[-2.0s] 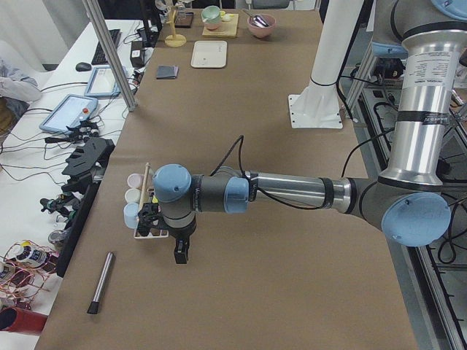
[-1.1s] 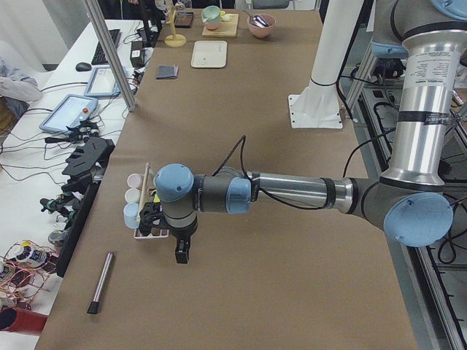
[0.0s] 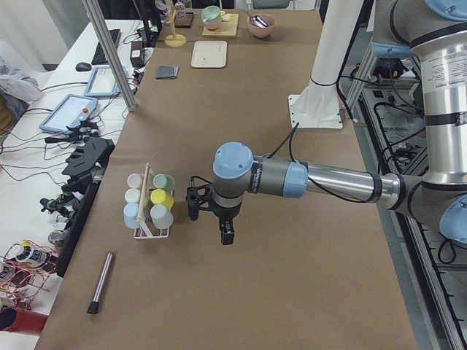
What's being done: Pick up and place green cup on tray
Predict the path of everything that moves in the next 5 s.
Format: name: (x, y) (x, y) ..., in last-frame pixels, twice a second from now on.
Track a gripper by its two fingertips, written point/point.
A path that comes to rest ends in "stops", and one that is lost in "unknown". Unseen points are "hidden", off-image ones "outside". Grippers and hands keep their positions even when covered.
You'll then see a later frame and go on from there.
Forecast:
robot's left gripper: (224, 241)/(221, 215) (229, 236)/(223, 210) (227, 214)/(213, 192) (226, 200)/(209, 182) (224, 186)/(205, 171) (216, 180)/(196, 165) (211, 186)/(192, 171) (223, 200)/(204, 184) (236, 208)/(218, 193) (235, 197)/(216, 187) (231, 186)/(213, 181)
robot's right gripper: (233, 2)/outside (228, 8)/(229, 4) (218, 24)/(220, 19) (216, 36)/(216, 31) (218, 41)/(218, 36) (218, 42)/(217, 38) (217, 44)/(217, 40) stops

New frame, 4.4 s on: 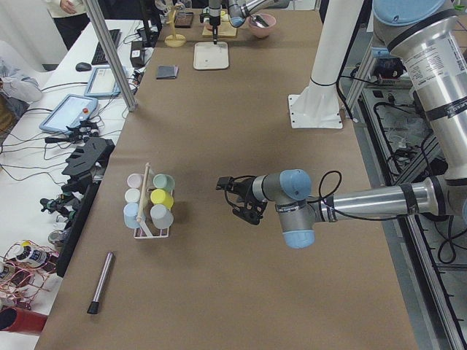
cream rectangular tray: (211, 55) (209, 53) (208, 51) (204, 59) (199, 72) (195, 84) (199, 94) (205, 102) (207, 105) (209, 107) (209, 109)
robot's left gripper: (236, 199)/(217, 188) (231, 186)/(213, 181) (232, 189)/(215, 184) (242, 204)/(232, 183) (246, 212)/(241, 189) (244, 214)/(240, 190) (238, 214)/(235, 191) (232, 204)/(233, 182) (214, 183)/(219, 164) (205, 174)/(216, 159) (187, 175)/(206, 170)
robot's right gripper: (216, 43)/(216, 43) (215, 42)/(215, 42) (213, 37)/(213, 37) (208, 34)/(208, 34) (203, 46)/(203, 46) (204, 70)/(204, 70) (210, 83)/(211, 83) (217, 88)/(217, 88) stops

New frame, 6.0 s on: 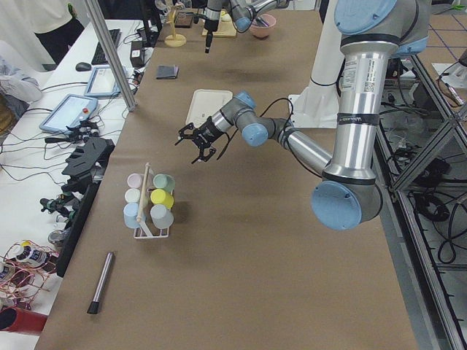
robot's left gripper: (176, 146)/(191, 163) (176, 156)/(189, 173) (174, 163)/(186, 181) (172, 163)/(183, 181) (169, 162)/(179, 180) (168, 168)/(177, 186) (165, 170)/(175, 188) (162, 171)/(172, 188) (161, 171)/(170, 189) (160, 174)/(170, 192) (160, 175)/(169, 193)
robot's right gripper: (208, 53)/(208, 48) (213, 31)/(210, 24) (227, 14)/(223, 8) (238, 4)/outside outside outside (232, 1)/outside stops

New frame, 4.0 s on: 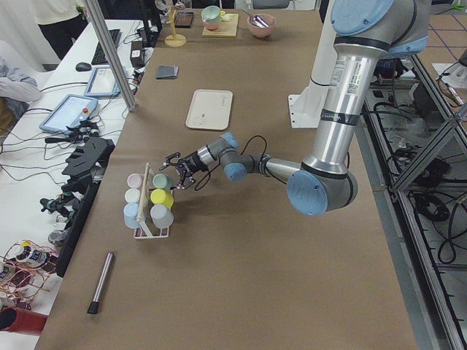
pale green cup: (164, 183) (164, 183) (164, 183) (164, 183) (164, 182) (163, 181) (162, 179) (162, 177) (160, 175) stops
robot's left gripper: (161, 171)/(170, 189) (160, 174)/(170, 192) (160, 175)/(169, 193) (159, 175)/(168, 192) (159, 175)/(168, 192) (158, 173)/(166, 189) (158, 172)/(165, 188) (156, 169)/(164, 185) stops

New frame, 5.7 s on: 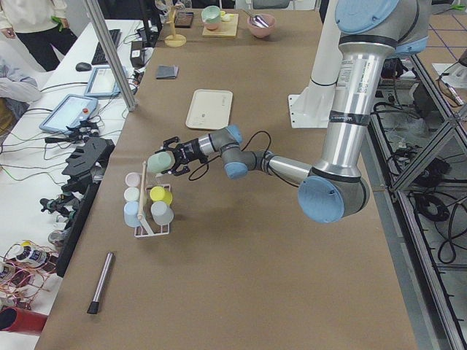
pale green cup: (161, 162) (159, 150) (160, 136) (169, 119) (179, 106) (190, 104) (201, 101) (204, 101) (206, 101) (207, 100) (209, 97)
robot's left gripper: (156, 154)/(161, 172) (155, 145)/(160, 162) (155, 128)/(160, 145) (163, 112)/(170, 127) (174, 96)/(181, 109) (186, 93)/(194, 104) (197, 93)/(205, 102) (201, 96)/(210, 102) (201, 92)/(210, 96) (200, 93)/(208, 94) (200, 83)/(208, 82)

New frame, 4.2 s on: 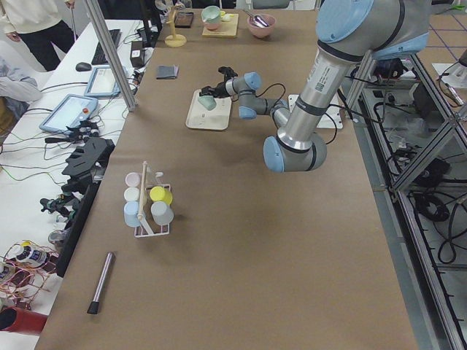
robot's left gripper: (200, 95)/(209, 97) (199, 89)/(208, 89) (201, 84)/(209, 82) (203, 91)/(211, 88) (203, 95)/(211, 93) stops

